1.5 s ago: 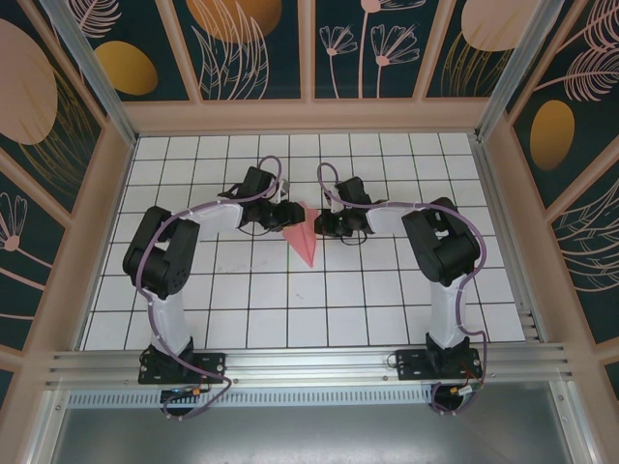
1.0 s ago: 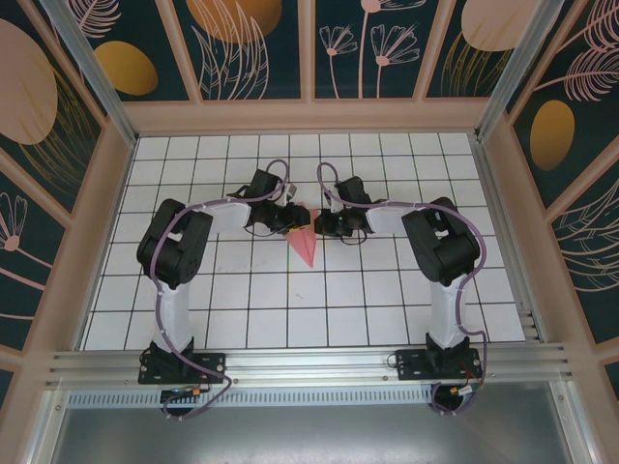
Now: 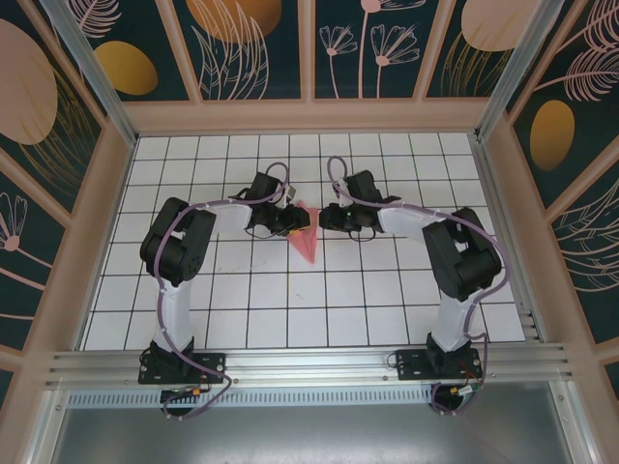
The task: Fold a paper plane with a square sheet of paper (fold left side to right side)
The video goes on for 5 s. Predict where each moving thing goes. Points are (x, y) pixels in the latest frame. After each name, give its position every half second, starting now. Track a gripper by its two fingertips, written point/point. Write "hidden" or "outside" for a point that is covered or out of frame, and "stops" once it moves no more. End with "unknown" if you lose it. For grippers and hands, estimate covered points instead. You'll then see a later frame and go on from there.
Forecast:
robot's right gripper: (320, 222)/(327, 223) (301, 247)/(306, 247) (302, 249)/(307, 249) (304, 251)/(309, 251) (305, 253)/(309, 252) (305, 254)/(309, 254) (303, 255)/(307, 254) (304, 261)/(308, 261) (306, 264)/(310, 264) (309, 265)/(313, 265) (301, 251)/(304, 251)

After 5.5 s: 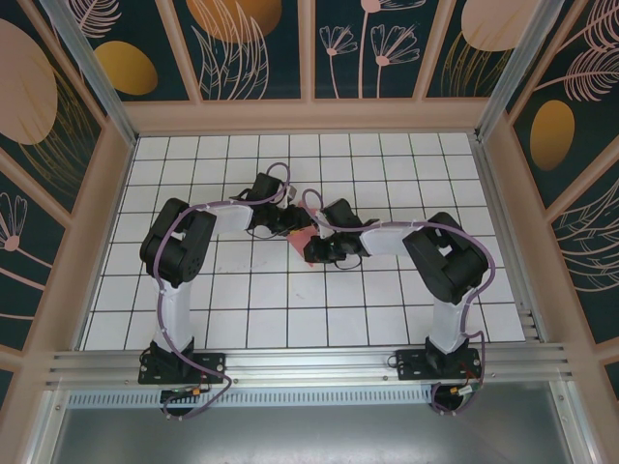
robot's left gripper: (302, 228)/(310, 224) (301, 222)/(310, 217) (301, 213)/(310, 207) (283, 189)/(292, 184) (300, 202)/(308, 199) (312, 220)/(319, 216) stops
robot's right gripper: (306, 258)/(309, 258) (307, 259)/(309, 259) (306, 257)/(308, 257) (310, 257)/(312, 257) (317, 259)/(319, 259) (317, 259)/(319, 259) (322, 257)/(324, 257) (311, 244)/(313, 244) (312, 241)/(314, 241) (315, 245)/(317, 246) (321, 252)/(322, 253)

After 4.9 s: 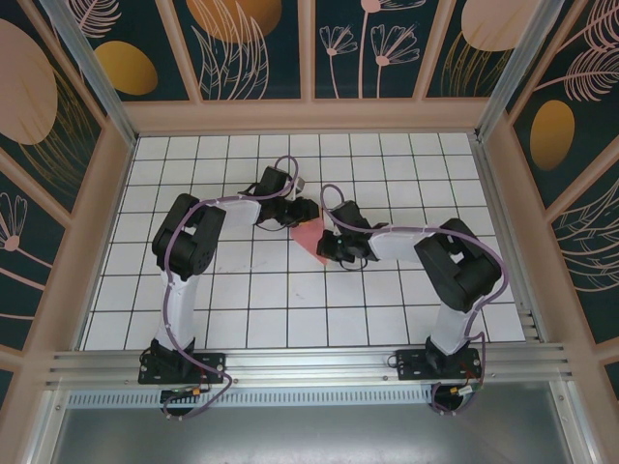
pink folded paper: (309, 229) (309, 229) (309, 229) (309, 229) (309, 229) (308, 229) (307, 228) (307, 228) (307, 228) (308, 228) (309, 211)
robot's left gripper: (311, 218)/(318, 215) (311, 218)/(318, 215) (311, 218)/(318, 215) (311, 218)/(318, 215) (311, 218)/(318, 215) (310, 218)/(318, 215) (305, 211)/(314, 207) (289, 185)/(299, 179) (292, 210)/(299, 205) (303, 212)/(308, 208) (308, 197)/(309, 197)
robot's right gripper: (320, 251)/(322, 252) (326, 257)/(328, 257) (314, 239)/(316, 239) (312, 236)/(313, 236) (314, 243)/(315, 244) (321, 255)/(323, 256) (330, 267)/(333, 267) (333, 234)/(346, 236) (334, 229)/(347, 231) (338, 229)/(351, 232) (342, 225)/(359, 232)

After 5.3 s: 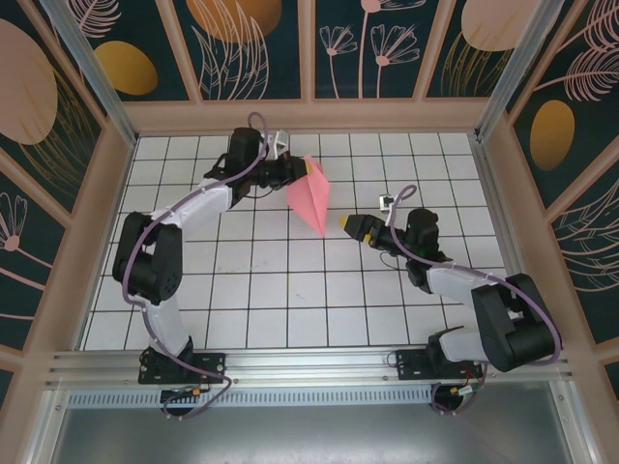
pink folded paper: (309, 194) (315, 180) (317, 181) (317, 186) (321, 199) (319, 228) (320, 231) (320, 231) (320, 232) (322, 234) (324, 238)
robot's left gripper: (309, 170)/(310, 170) (313, 150)/(313, 150) (314, 155)/(315, 154) (297, 162)/(305, 156) (225, 163)/(249, 158) (208, 176)/(234, 169) (209, 177)/(235, 170) (259, 203)/(273, 198) (301, 223)/(312, 218) (313, 222)/(313, 222) (317, 227)/(317, 227)
robot's right gripper: (341, 220)/(352, 225) (325, 213)/(329, 215) (323, 203)/(323, 203) (326, 207)/(327, 207) (333, 213)/(335, 212) (328, 236)/(329, 235) (318, 255)/(327, 241) (310, 246)/(334, 232) (345, 230)/(366, 230) (347, 226)/(361, 228) (336, 222)/(348, 223)

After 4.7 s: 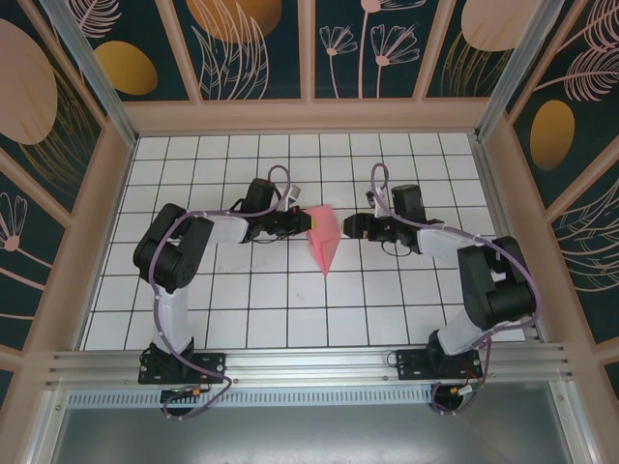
pink folded paper: (323, 236) (325, 239) (326, 241) (328, 242) (327, 241) (322, 241) (323, 242) (326, 244) (329, 245) (333, 245) (336, 247)
robot's left gripper: (314, 225)/(315, 225) (317, 229)/(318, 229) (317, 229)/(318, 229) (295, 220)/(303, 220) (304, 250)/(315, 254) (316, 260)/(330, 266) (317, 257)/(333, 263) (318, 260)/(329, 265) (322, 263)/(329, 266) (329, 264)/(334, 266) (332, 265)/(337, 266)
robot's right gripper: (342, 227)/(355, 228) (333, 224)/(342, 224) (334, 225)/(337, 225) (340, 227)/(341, 227) (333, 223)/(334, 224) (330, 225)/(330, 226) (331, 227)/(331, 228) (332, 230)/(333, 230) (333, 230)/(335, 232) (336, 223)/(344, 227) (351, 226)/(365, 233)

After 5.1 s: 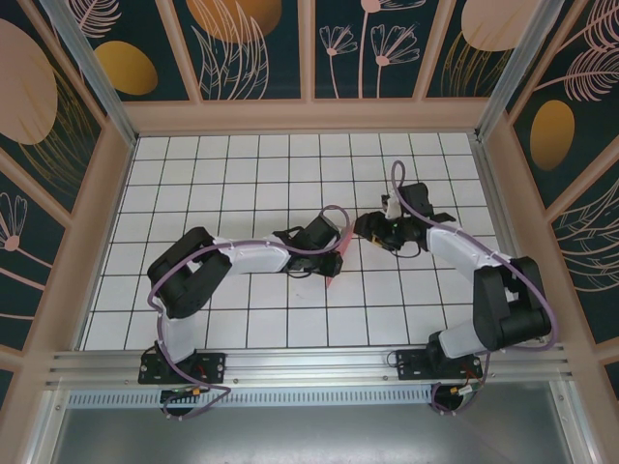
robot's right gripper: (354, 230)/(368, 238) (348, 243)/(361, 251) (343, 246)/(355, 253) (343, 247)/(354, 253) (343, 247)/(354, 253) (343, 247)/(354, 253) (343, 247)/(354, 253) (358, 248)/(372, 257) (352, 245)/(365, 253) (347, 243)/(360, 251) (345, 242)/(358, 250)

